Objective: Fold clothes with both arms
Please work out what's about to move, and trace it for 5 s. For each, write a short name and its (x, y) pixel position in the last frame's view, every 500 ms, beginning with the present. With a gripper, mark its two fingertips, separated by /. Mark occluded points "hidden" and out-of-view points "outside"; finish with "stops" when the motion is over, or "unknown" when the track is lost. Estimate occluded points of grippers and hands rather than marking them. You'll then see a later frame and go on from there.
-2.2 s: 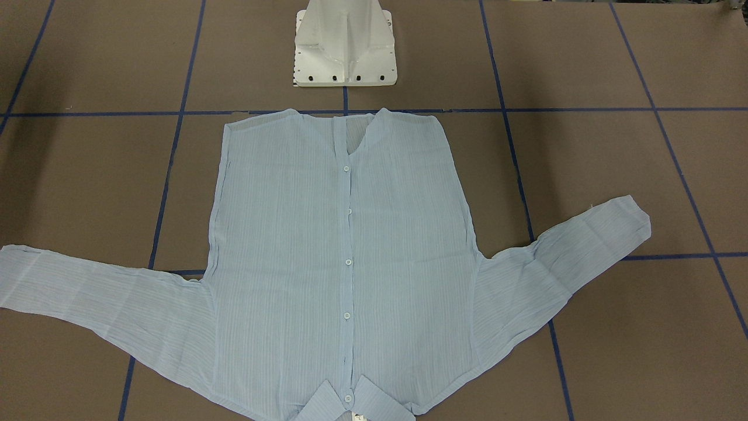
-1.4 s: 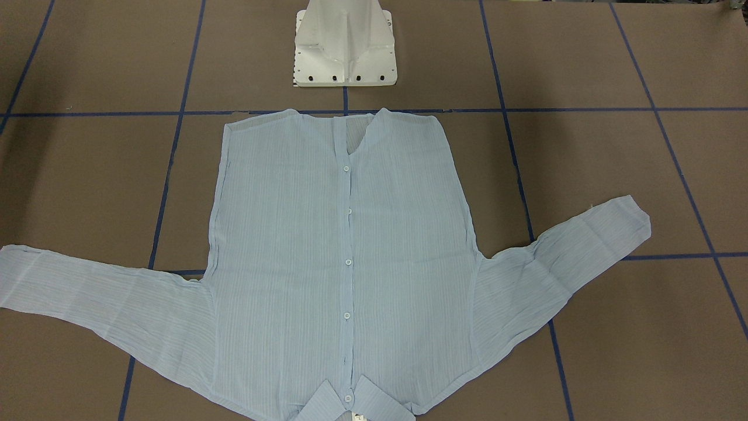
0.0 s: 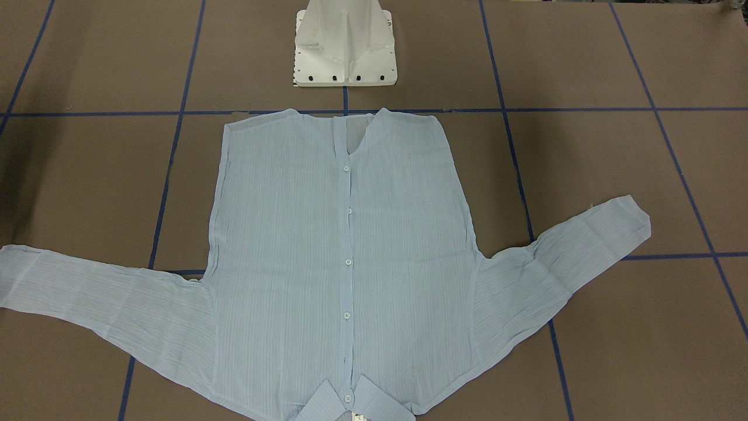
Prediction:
light blue button-up shirt: (335, 276) (335, 276) (335, 276) (335, 276) (335, 276) (335, 276) (342, 275) (354, 274) (360, 273) stops
robot's right gripper: outside (8, 252)/outside (14, 253)/outside (6, 256)/outside (4, 258)/outside (5, 260)/(4, 260) (56, 268)/(55, 268) (183, 260)/(183, 260) (294, 248)/(294, 249) (359, 252)/(359, 252) (407, 265)/(406, 265)

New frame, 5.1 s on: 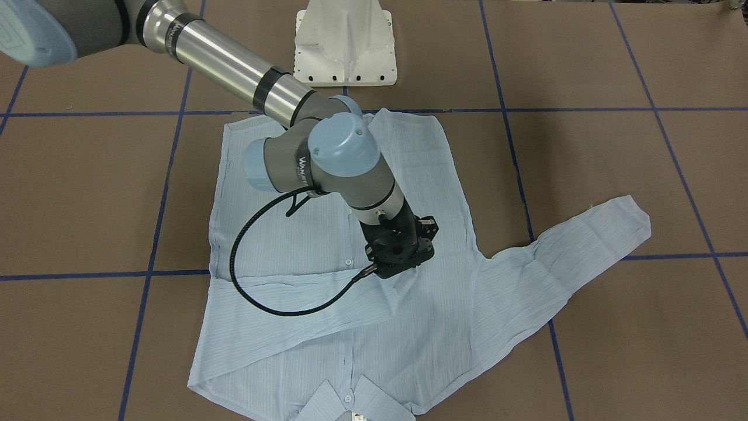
robot's left gripper: outside outside outside/(739, 198) (708, 205)/(670, 205) (674, 208)/(639, 209) (663, 215)/(636, 216) (659, 222)/(636, 223) (657, 223)/(638, 224) (657, 223)/(639, 224) (655, 223)/(639, 224) (649, 223)/(635, 224)
robot's right gripper: (416, 263)/(416, 264) (460, 245)/(432, 258) (450, 232)/(404, 245) (367, 239)/(317, 250) (299, 235)/(248, 247) (284, 234)/(233, 245) stops

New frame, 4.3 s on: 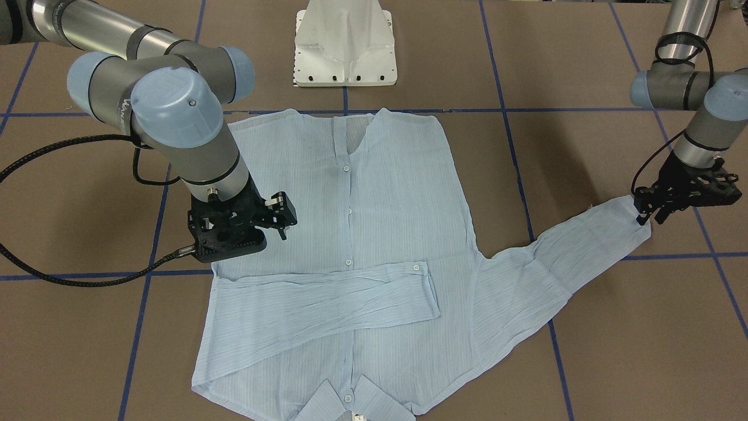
light blue button-up shirt: (363, 272) (363, 272) (363, 272) (363, 272) (363, 272) (361, 273) (356, 273) (350, 273) (344, 273) stops
robot's left gripper: (656, 223)/(639, 224) (652, 223)/(636, 224) (647, 223)/(635, 223) (640, 221)/(631, 221) (632, 219)/(630, 219) (615, 211)/(615, 211) (548, 201)/(547, 201) (444, 180)/(444, 180) (393, 193)/(393, 193) (369, 211)/(369, 211) (342, 276)/(341, 277)
robot's right gripper: (282, 237)/(231, 248) (281, 237)/(230, 248) (280, 237)/(229, 248) (276, 238)/(225, 249) (269, 241)/(219, 252) (257, 245)/(206, 257) (182, 251)/(128, 265) (104, 243)/(49, 258) (89, 240)/(34, 256) stops

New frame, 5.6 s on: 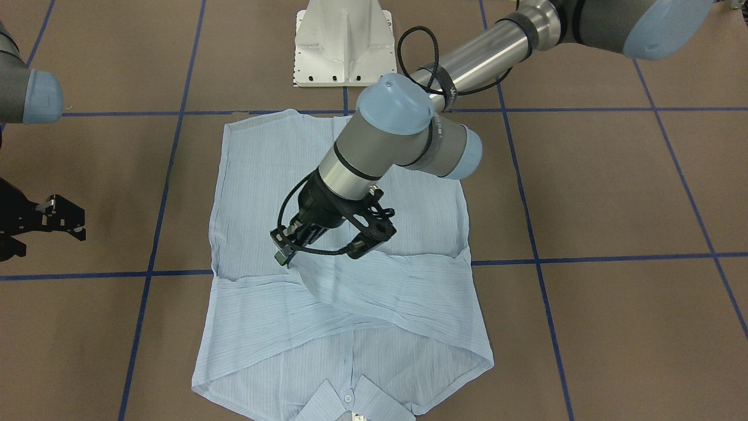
robot's left gripper: (274, 254)/(274, 255) (266, 242)/(266, 242) (268, 238)/(251, 242) (328, 209)/(293, 212) (404, 162)/(368, 159) (445, 143)/(409, 138) (447, 142)/(410, 137) (445, 143)/(409, 138) (447, 145)/(410, 140) stops
robot's right gripper: (82, 237)/(27, 251) (80, 236)/(25, 250) (80, 237)/(26, 251) (98, 228)/(45, 240) (168, 172)/(123, 178) (233, 134)/(193, 137) (247, 132)/(211, 133) (246, 133)/(216, 133) (244, 132)/(217, 132) (242, 132)/(217, 132) (237, 133)/(222, 134)

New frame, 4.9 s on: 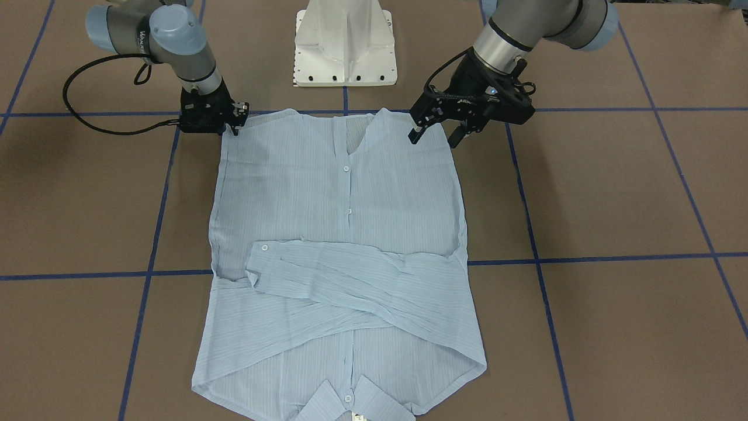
robot's left gripper: (448, 147)/(412, 143) (450, 150)/(414, 146) (462, 152)/(428, 152) (460, 137)/(427, 142) (454, 130)/(425, 137) (449, 129)/(424, 134) (447, 129)/(427, 133) (444, 129)/(429, 133) (440, 127)/(428, 130) (434, 127)/(434, 127) (433, 124)/(432, 124)

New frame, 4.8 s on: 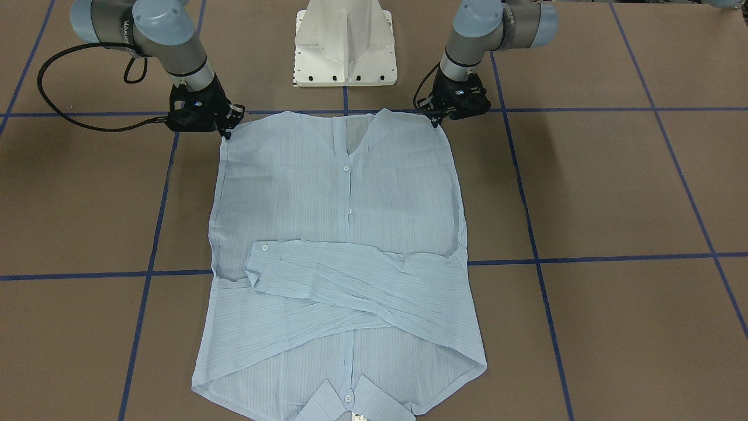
light blue button-up shirt: (340, 271) (340, 271) (340, 271) (340, 271) (340, 270) (340, 271) (339, 272) (339, 273) (339, 276) (340, 282) (339, 294)
robot's left gripper: (434, 126)/(433, 126) (432, 124)/(432, 124) (435, 128)/(435, 128) (436, 123)/(435, 123) (439, 125)/(438, 125) (441, 125)/(441, 125) (447, 127)/(446, 127) (455, 131)/(455, 131) (457, 133)/(457, 133) (462, 142)/(461, 142) (470, 173)/(470, 173)
robot's right gripper: (228, 138)/(228, 138) (226, 139)/(225, 139) (220, 140)/(220, 140) (214, 143)/(214, 143) (206, 145)/(206, 145) (197, 148)/(197, 148) (191, 149)/(191, 149) (191, 150)/(191, 150) (196, 154)/(196, 154) (199, 167)/(199, 167) (186, 204)/(186, 204)

